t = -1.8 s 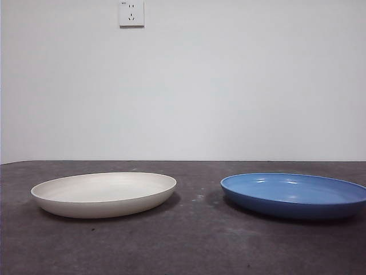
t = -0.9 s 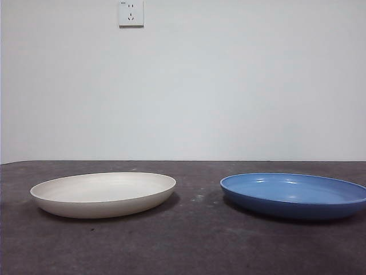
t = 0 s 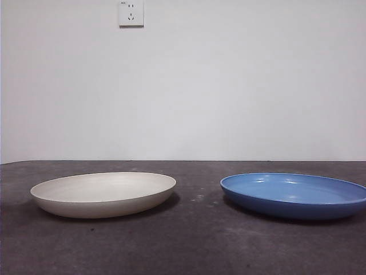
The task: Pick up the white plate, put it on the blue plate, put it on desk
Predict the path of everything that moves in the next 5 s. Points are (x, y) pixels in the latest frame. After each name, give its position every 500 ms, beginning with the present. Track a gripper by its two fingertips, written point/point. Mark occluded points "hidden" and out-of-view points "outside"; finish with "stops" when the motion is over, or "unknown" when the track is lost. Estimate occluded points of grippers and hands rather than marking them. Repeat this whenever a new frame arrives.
white plate: (104, 195) (104, 195) (104, 195) (104, 195) (104, 195) (104, 195) (104, 195) (104, 195) (107, 195) (109, 194) (130, 139)
left gripper: outside outside outside (0, 60)/(35, 44) (15, 91)/(55, 75) (34, 140)/(75, 128) (42, 178)/(81, 167) (42, 192)/(80, 185) (49, 192)/(69, 188) (55, 188)/(60, 188) (74, 135)/(79, 134)

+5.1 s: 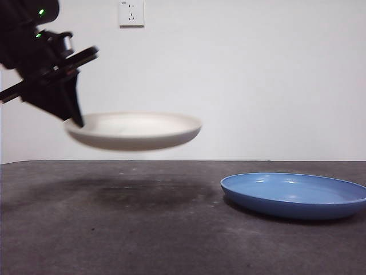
white plate: (133, 131) (206, 96) (247, 129) (282, 164) (292, 184) (295, 186) stops
left gripper: (77, 128)/(82, 127) (144, 102)/(149, 100) (182, 130)/(186, 128) (214, 159)/(218, 158) (213, 179)/(236, 173) (210, 144)/(246, 131) outside outside (89, 10)/(106, 0) (89, 14)/(106, 0) (89, 15)/(106, 0)
right gripper: outside outside outside outside outside outside outside outside outside (359, 52)/(365, 68) (349, 105)/(365, 119)

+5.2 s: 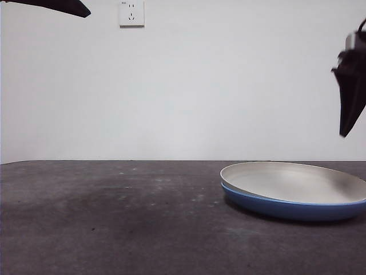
white plate: (295, 186) (295, 186) (295, 186) (295, 184) (297, 180) (282, 132) (240, 115) (197, 139) (186, 170) (186, 180) (186, 182)
blue plate: (296, 198) (296, 198) (296, 198) (297, 196) (299, 191) (283, 142) (241, 124) (197, 147) (187, 179) (187, 188) (187, 190)
right gripper: (343, 137)/(365, 150) (325, 170)/(365, 183) (333, 184)/(363, 194) (343, 188)/(358, 194) (351, 178)/(359, 183) (335, 133)/(345, 136) (294, 118)/(304, 120) (251, 143)/(260, 146) (240, 173)/(250, 178) (237, 181)/(253, 189) (232, 170)/(257, 184)

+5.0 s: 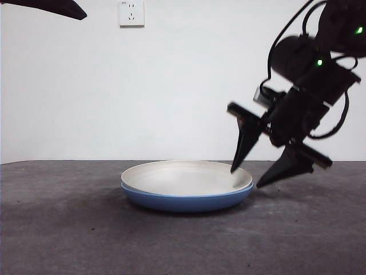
right gripper: (232, 173)/(257, 187) (241, 99)/(268, 115) (285, 31)/(313, 56) (318, 9)/(343, 29) (334, 0)/(354, 15) (342, 0)/(347, 3) stops

